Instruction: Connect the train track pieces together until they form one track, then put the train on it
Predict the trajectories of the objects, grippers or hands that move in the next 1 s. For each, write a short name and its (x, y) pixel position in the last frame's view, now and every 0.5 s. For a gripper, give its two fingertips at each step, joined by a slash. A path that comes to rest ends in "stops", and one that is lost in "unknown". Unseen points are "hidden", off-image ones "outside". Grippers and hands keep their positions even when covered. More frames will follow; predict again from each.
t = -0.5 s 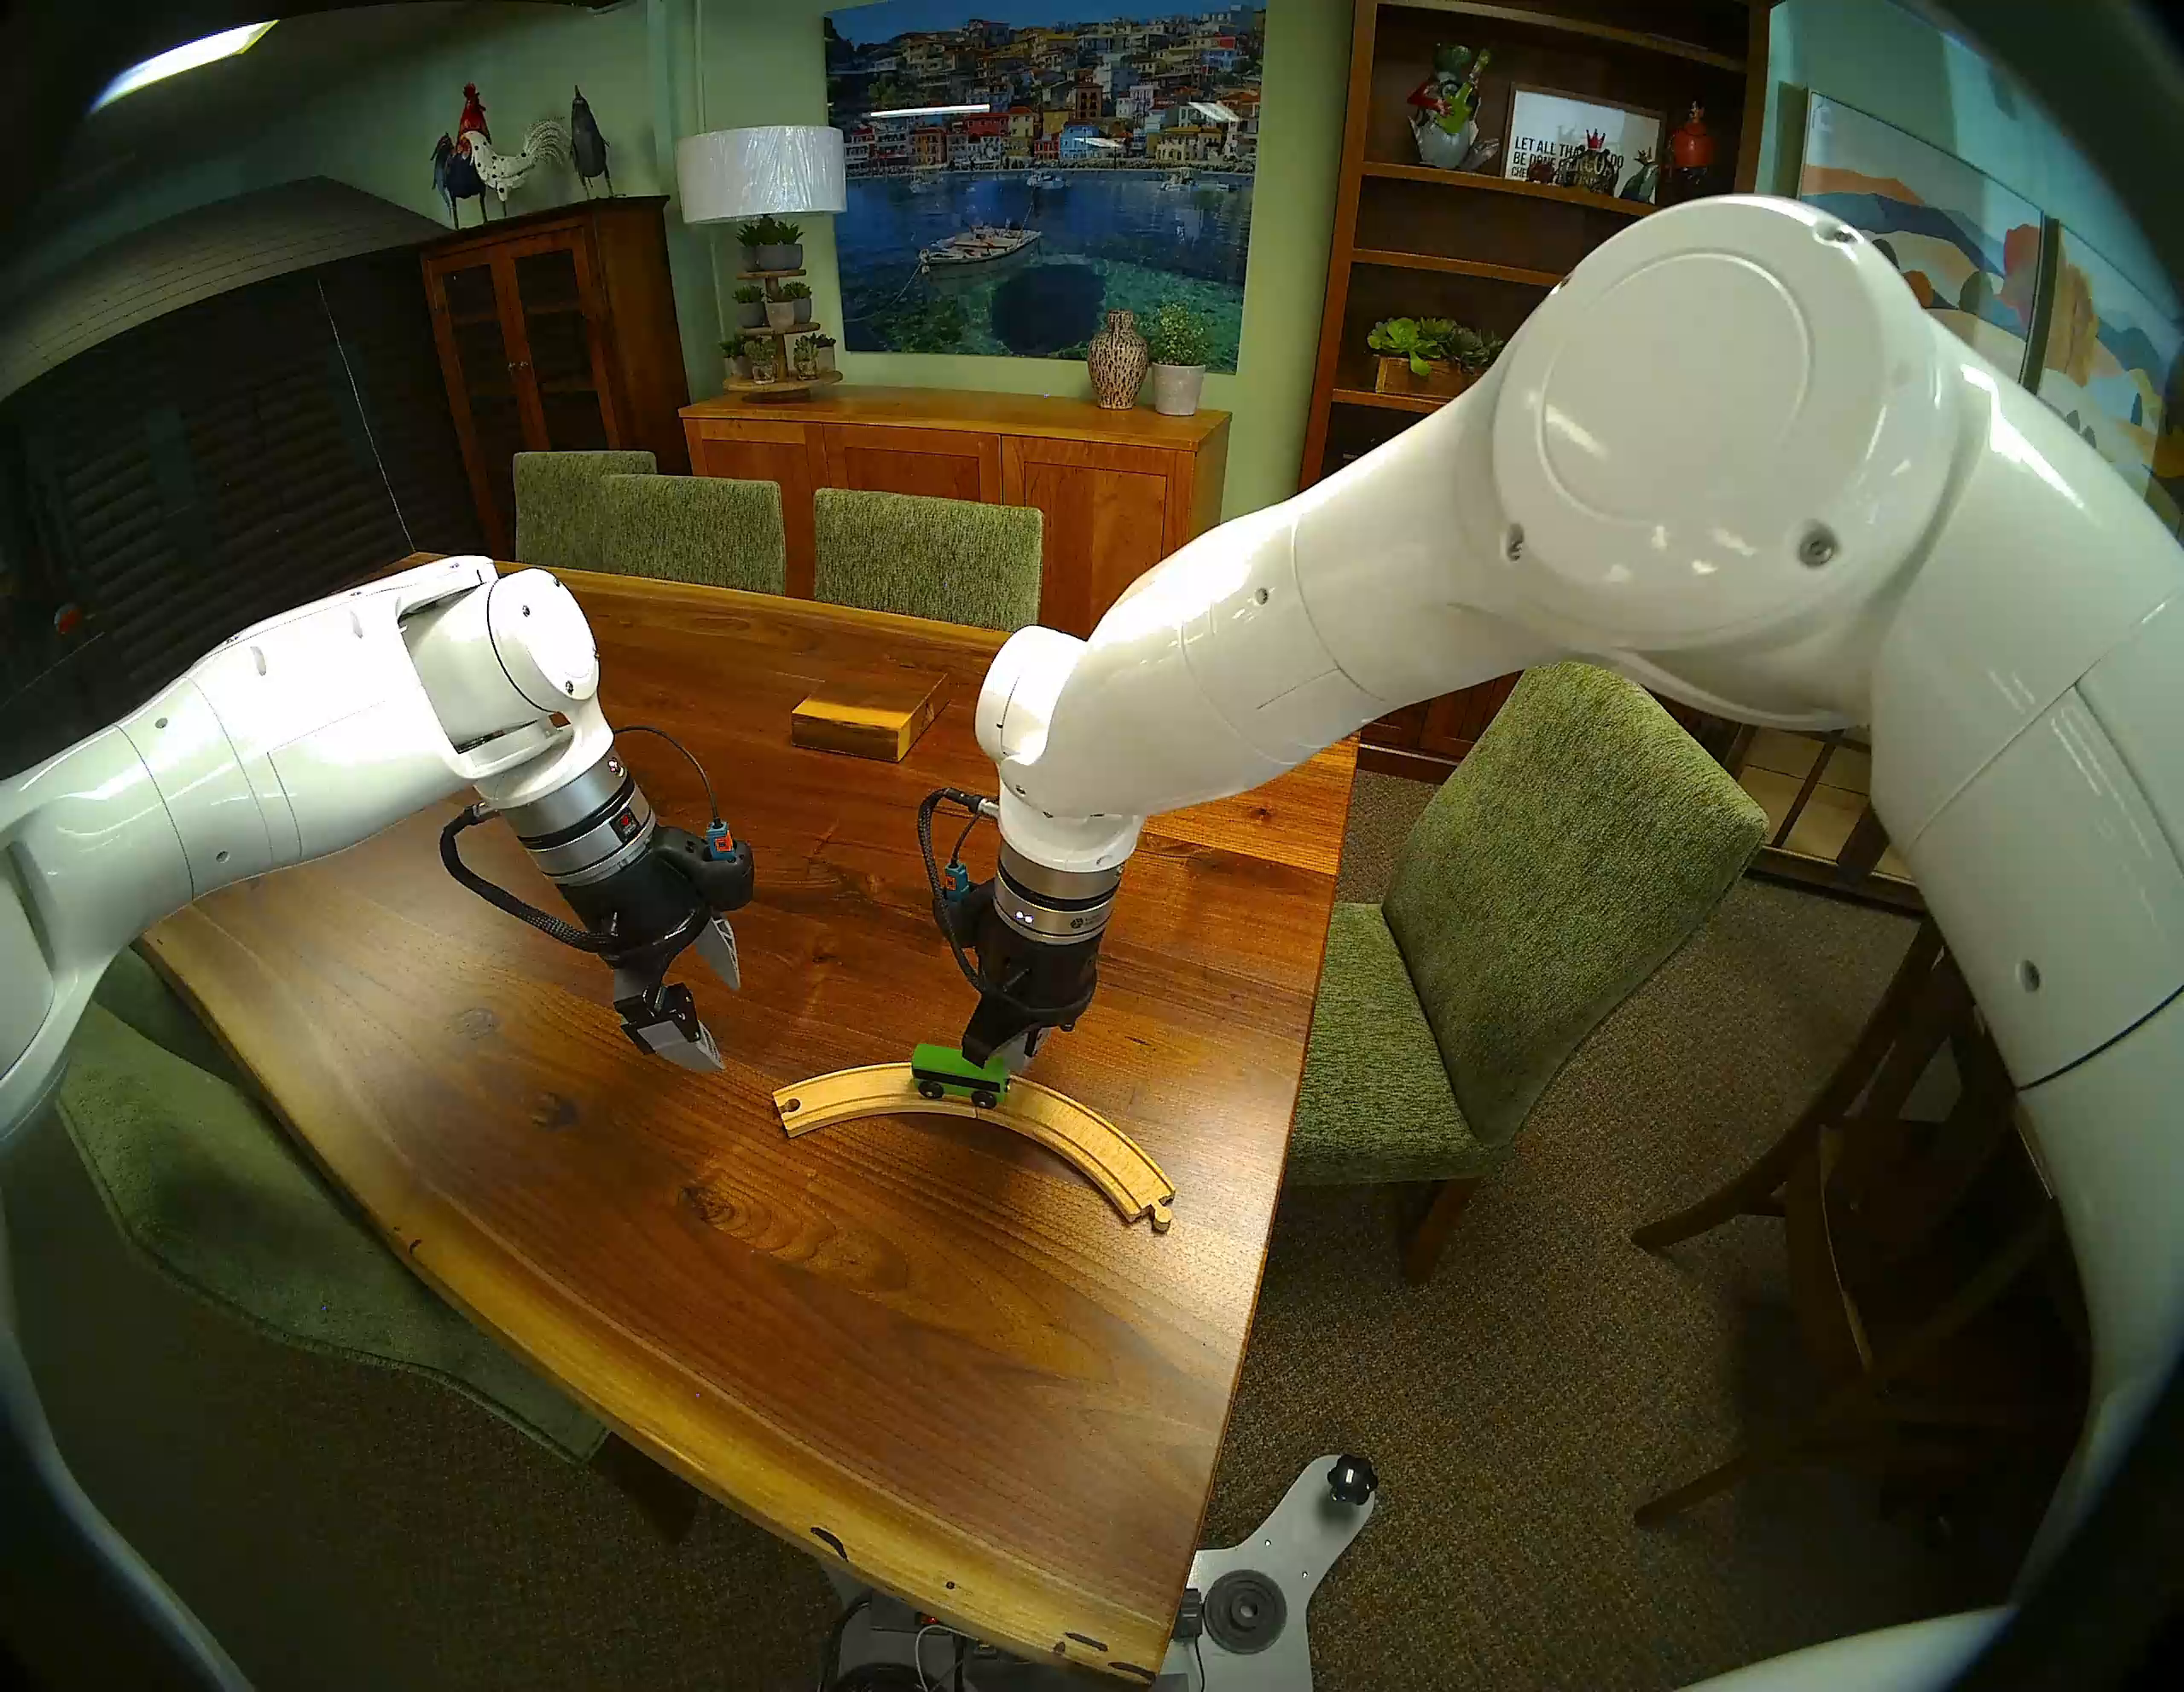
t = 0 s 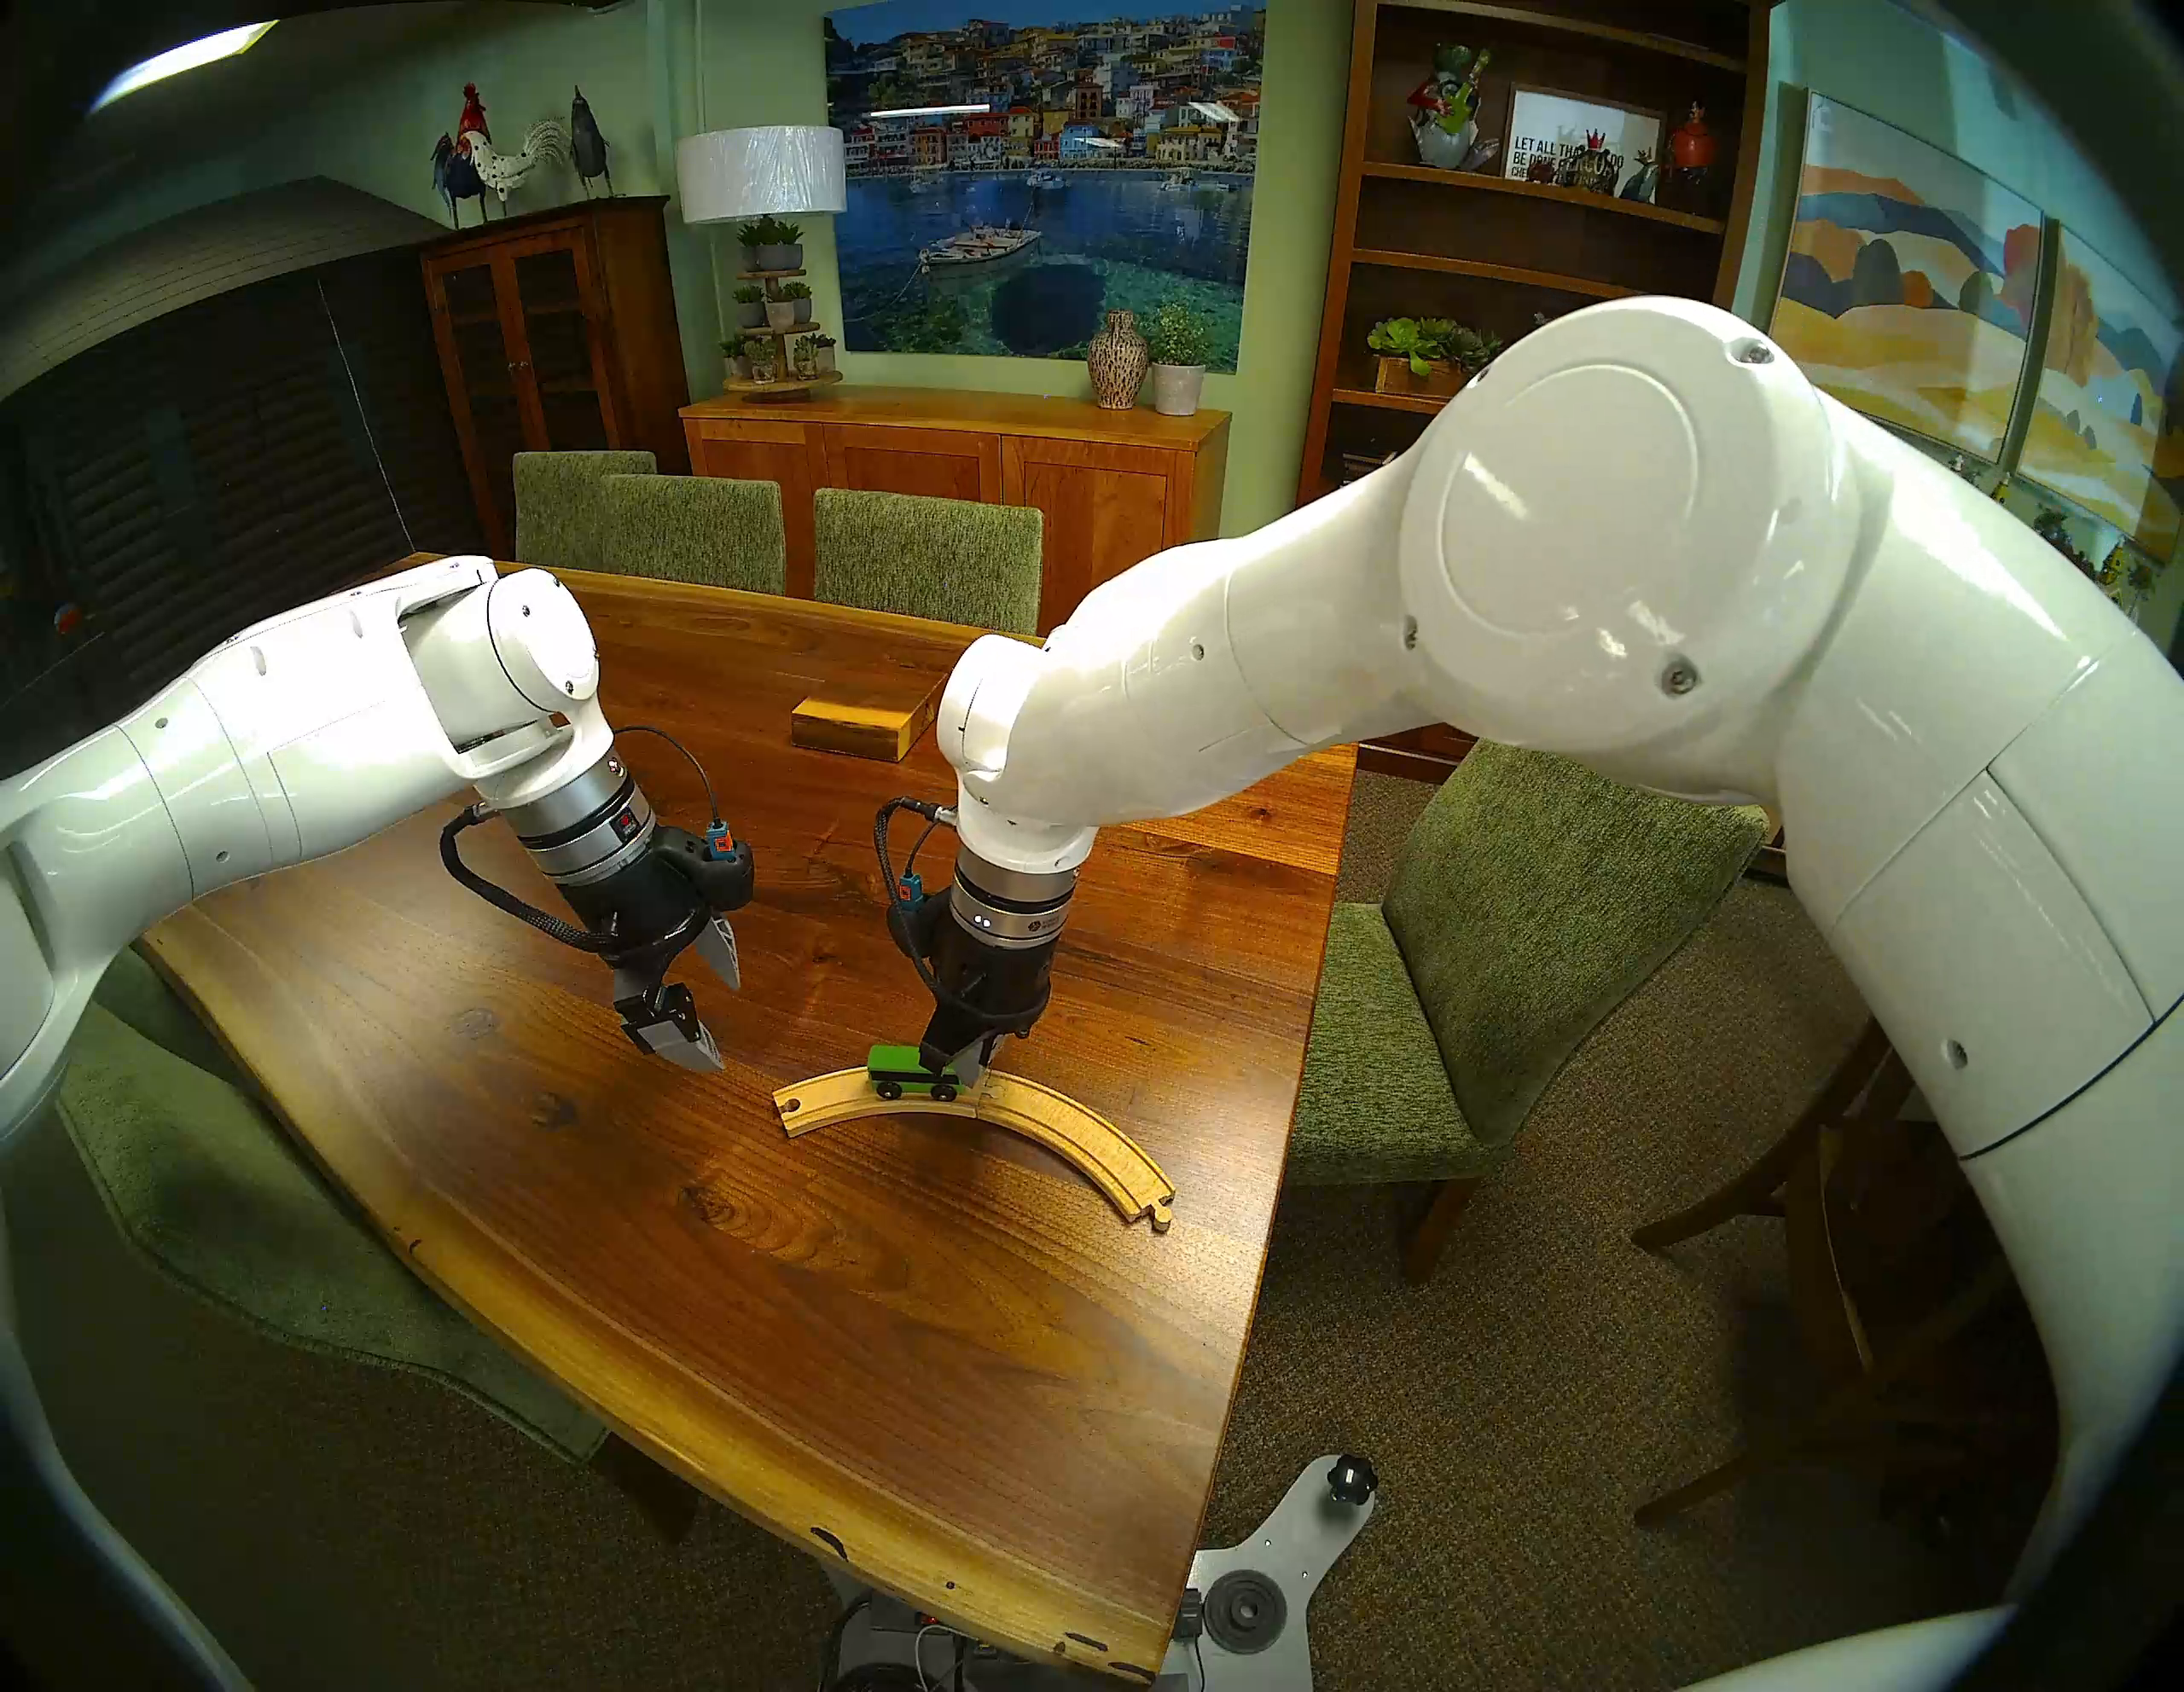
robot's right gripper: (979, 1050)/(977, 1052) (1043, 1066)/(1041, 1068) (1124, 1045)/(1122, 1048)

